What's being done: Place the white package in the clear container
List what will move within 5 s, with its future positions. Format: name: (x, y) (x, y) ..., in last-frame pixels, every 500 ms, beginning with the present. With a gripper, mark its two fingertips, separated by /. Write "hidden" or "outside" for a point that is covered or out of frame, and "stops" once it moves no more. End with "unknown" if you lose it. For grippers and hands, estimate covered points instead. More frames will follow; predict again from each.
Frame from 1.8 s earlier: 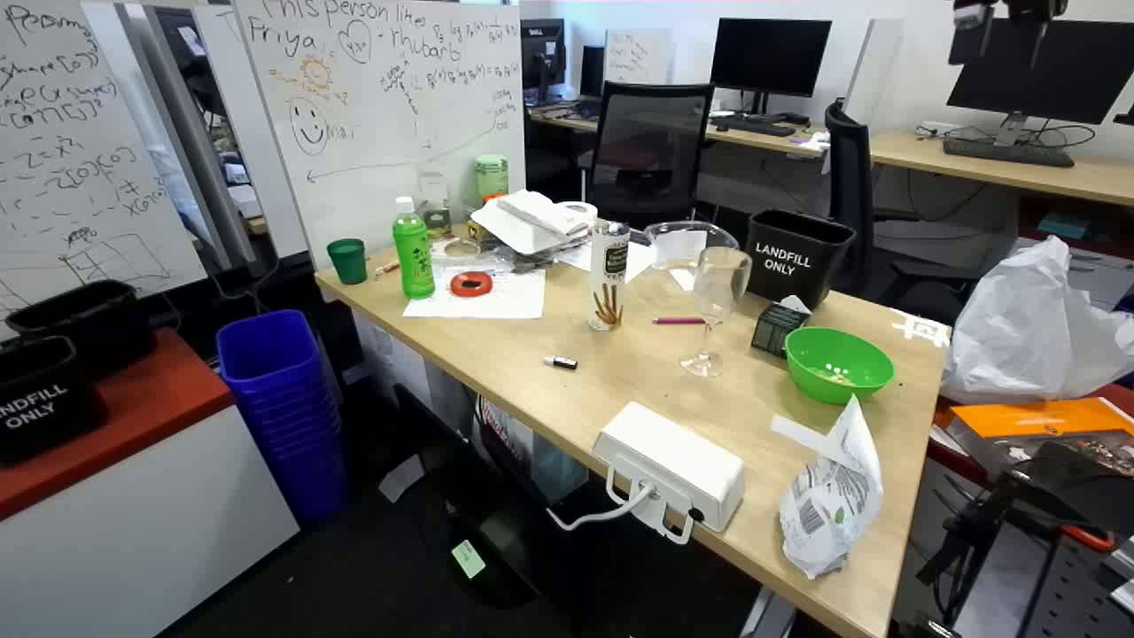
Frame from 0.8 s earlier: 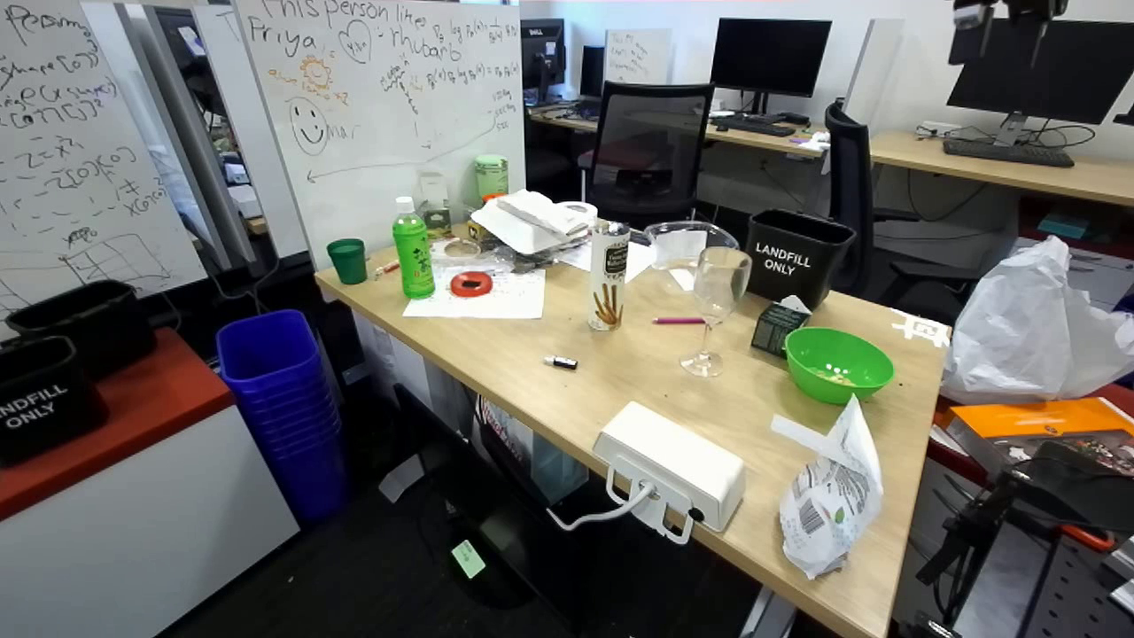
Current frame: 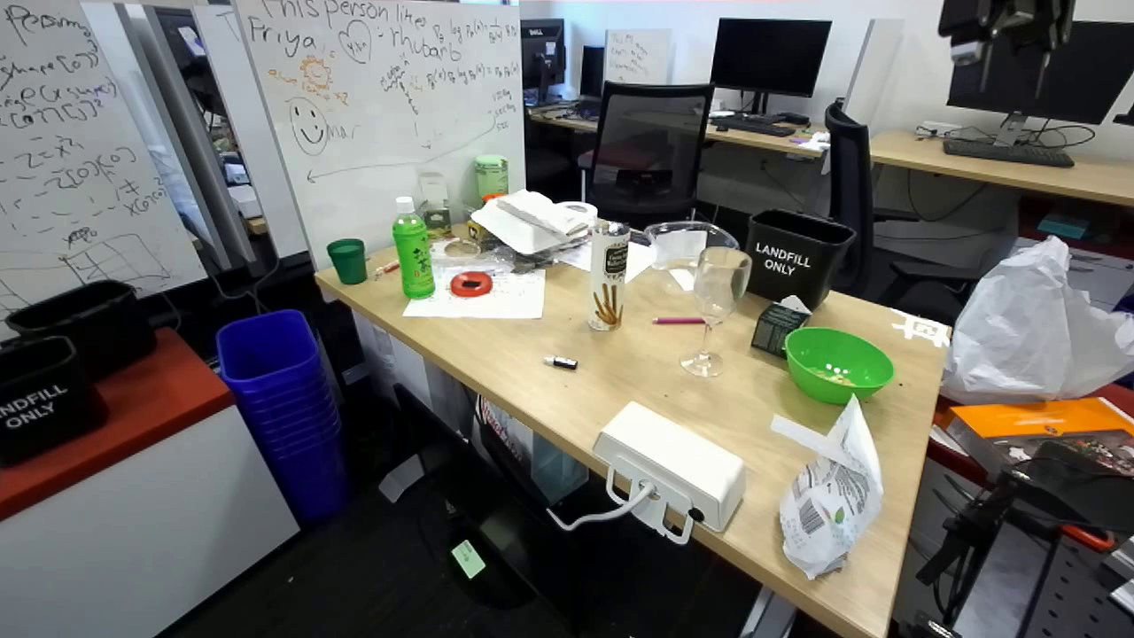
gripper: (1014, 101)/(966, 98) (1027, 114)/(977, 113) (1014, 164)/(963, 169) (1030, 279)/(966, 294) (1031, 285)/(962, 300) (967, 376)/(873, 378) (949, 430)/(851, 432) (931, 454)/(835, 455) (906, 445)/(829, 449) (864, 441)/(836, 442) (848, 433)/(845, 433)

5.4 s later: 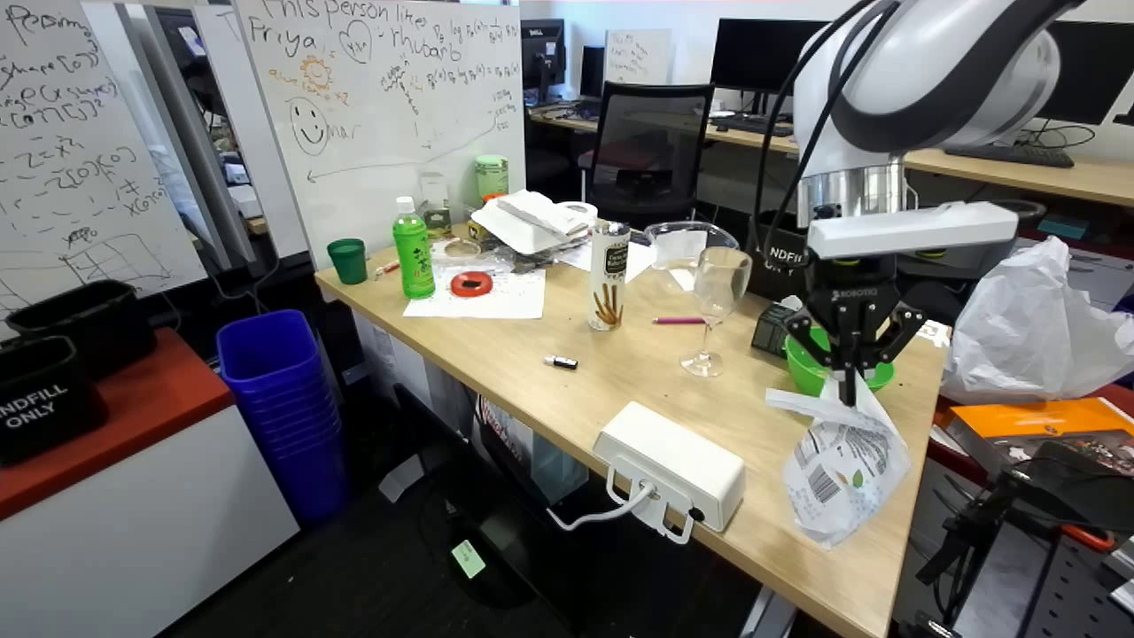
white almond package: (843, 463) (818, 336) (803, 291) (788, 252) (750, 193) (706, 129) (695, 107) (696, 106) (696, 106) (715, 85) (705, 83)
gripper: (851, 399)/(849, 399) (821, 279)/(819, 279) (796, 188)/(795, 188) (793, 188)/(791, 188) (782, 164)/(780, 163) (731, 70)/(730, 69) (720, 59)/(719, 58) (718, 67)/(717, 67) (718, 66)/(718, 65) (742, 50)/(742, 50) (727, 57)/(727, 56)

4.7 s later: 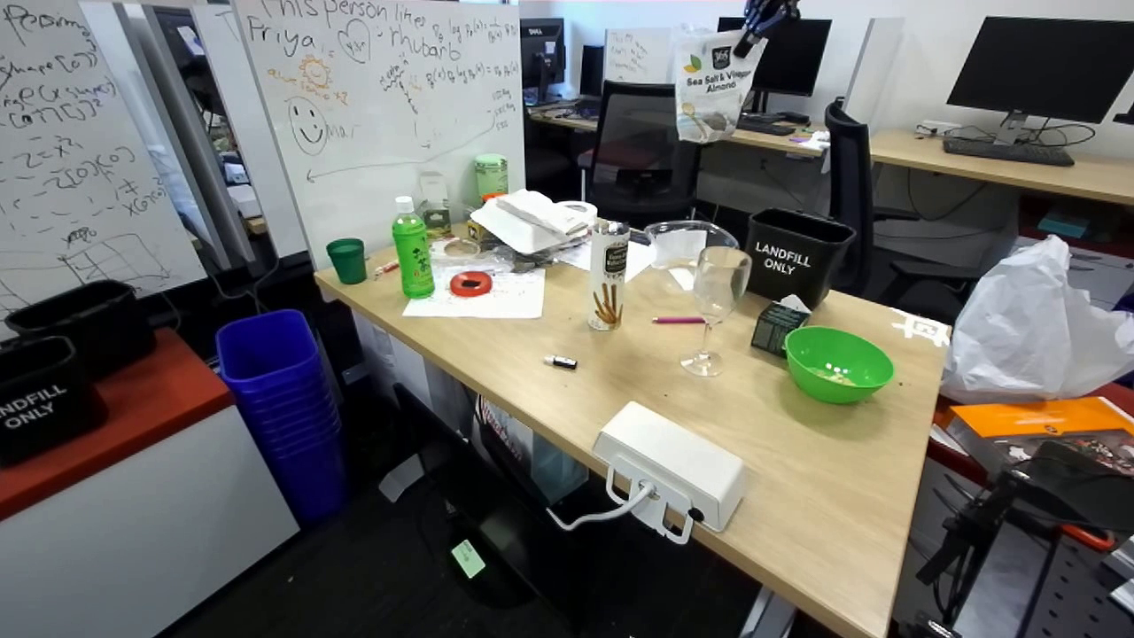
white almond package: (714, 83) (702, 83) (700, 82) (703, 99) (705, 116) (706, 138) (700, 176) (691, 196) (691, 212) (701, 244) (702, 246)
gripper: (739, 53)/(739, 53) (725, 55)/(725, 55) (724, 52)/(724, 52) (724, 53)/(724, 52) (727, 76)/(727, 75) (724, 115)/(724, 115) (718, 157)/(718, 157) (707, 173)/(707, 173) (703, 180)/(705, 176) (700, 170)/(704, 159) (700, 171)/(704, 160)

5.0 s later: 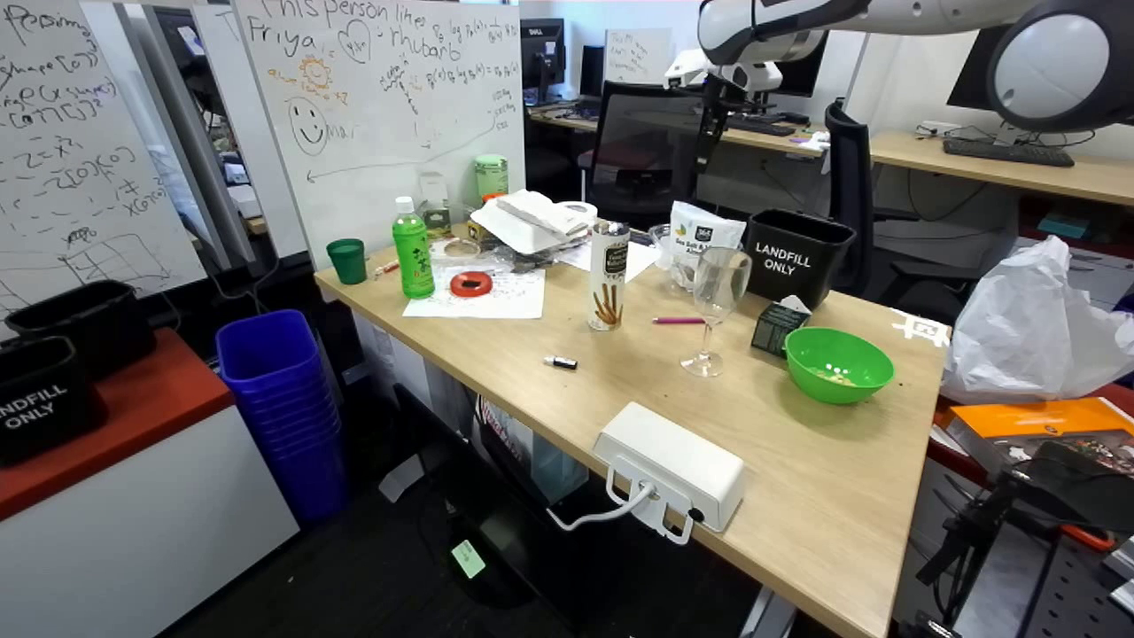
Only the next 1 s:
gripper: (700, 171)/(704, 160) (700, 171)/(704, 160) (703, 149)/(704, 126)

